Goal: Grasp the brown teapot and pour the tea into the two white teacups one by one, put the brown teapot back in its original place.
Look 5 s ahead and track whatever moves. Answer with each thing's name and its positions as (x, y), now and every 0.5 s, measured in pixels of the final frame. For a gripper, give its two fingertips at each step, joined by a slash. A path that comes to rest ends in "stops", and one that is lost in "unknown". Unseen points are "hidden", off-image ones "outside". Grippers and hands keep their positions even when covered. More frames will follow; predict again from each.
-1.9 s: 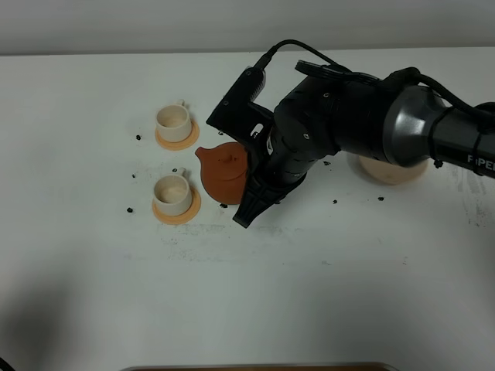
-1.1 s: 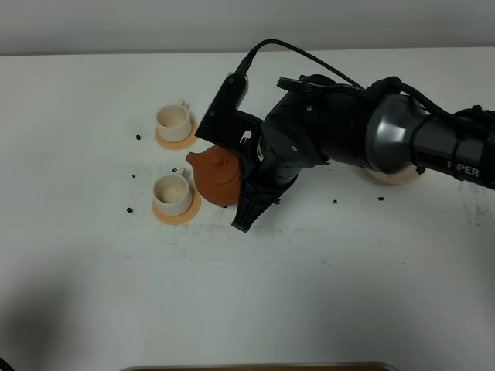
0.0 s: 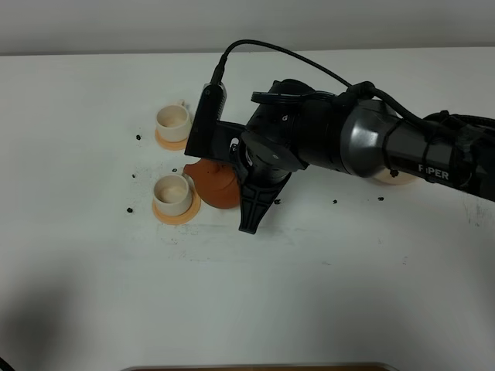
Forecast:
brown teapot: (219, 179) (216, 178) (217, 175) (216, 175) (214, 176) (216, 174) (217, 173) (217, 172) (214, 172) (214, 167) (214, 164)
black robot gripper: (251, 190)/(254, 182) (248, 188)/(252, 180) (249, 184)/(252, 176) (249, 184)/(251, 175) (247, 185)/(250, 176) (249, 182)/(251, 174) (251, 180)/(252, 171) (251, 179)/(251, 170) (248, 179)/(247, 170) (248, 174)/(247, 166) (248, 171)/(247, 163)

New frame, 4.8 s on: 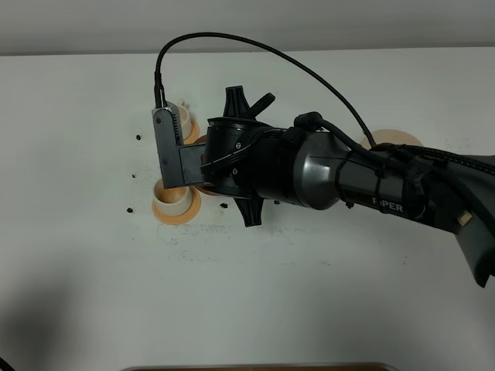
brown teapot: (214, 165) (214, 164) (213, 164) (212, 165) (211, 167) (210, 166) (208, 163) (207, 159) stops
black robot gripper: (248, 172)/(247, 163) (248, 171)/(246, 162) (248, 171)/(245, 162) (247, 172)/(244, 163) (246, 173)/(243, 164) (244, 171)/(241, 163) (243, 168)/(239, 160) (241, 164)/(238, 156) stops

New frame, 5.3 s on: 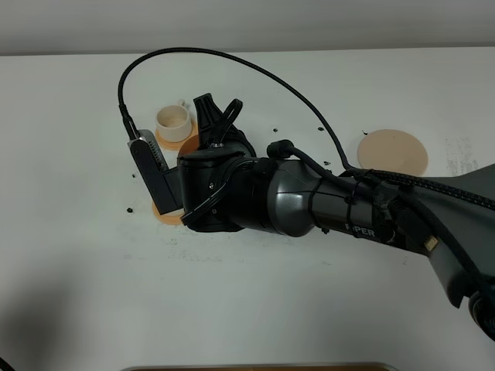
brown teapot: (207, 161) (211, 151) (173, 186) (135, 222) (128, 236) (139, 215) (160, 160) (187, 94) (193, 105) (206, 99) (212, 108)
black robot gripper: (241, 166)/(237, 158) (245, 160)/(244, 152) (206, 200)/(208, 191) (167, 239)/(171, 231) (158, 254)/(164, 246) (169, 232)/(175, 224) (188, 176)/(194, 168) (212, 110)/(218, 102) (220, 117)/(224, 110) (235, 110)/(237, 102) (240, 117)/(241, 110)

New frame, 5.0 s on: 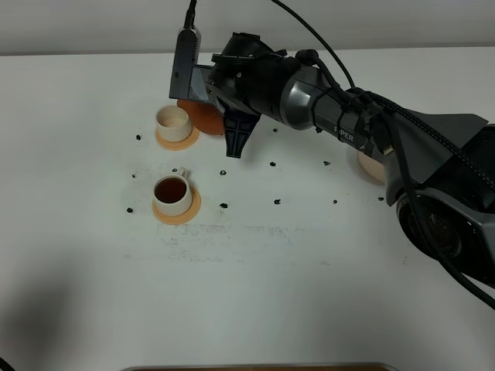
brown teapot: (212, 108) (214, 105) (212, 102) (213, 98) (214, 96) (213, 94) (213, 91) (211, 89) (208, 87) (208, 84) (206, 80)
black robot gripper: (240, 117)/(241, 110) (243, 112)/(244, 105) (243, 108)/(242, 101) (243, 104)/(242, 97) (244, 102)/(242, 94) (244, 98)/(241, 91) (243, 96)/(240, 89) (242, 93)/(239, 86) (239, 92)/(235, 85) (239, 89)/(235, 82) (237, 85)/(233, 78)

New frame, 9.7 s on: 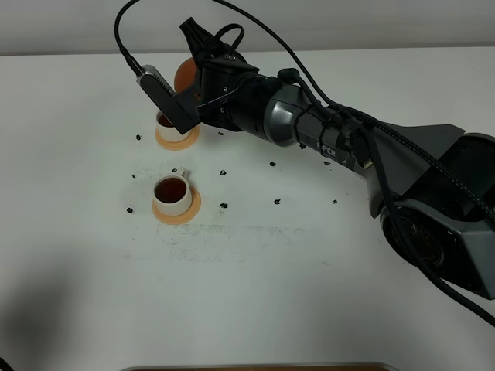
brown teapot: (201, 82) (208, 81) (205, 99) (215, 119) (224, 134) (298, 119) (369, 133) (392, 152) (392, 149) (394, 145) (395, 143)
black robot gripper: (233, 87)/(228, 80) (240, 87)/(238, 80) (235, 111)/(237, 103) (242, 133)/(247, 125) (250, 149)/(255, 141) (313, 148)/(320, 143) (373, 170)/(382, 168) (395, 188)/(405, 188) (395, 186)/(405, 185) (397, 182)/(406, 181) (398, 179)/(408, 179)

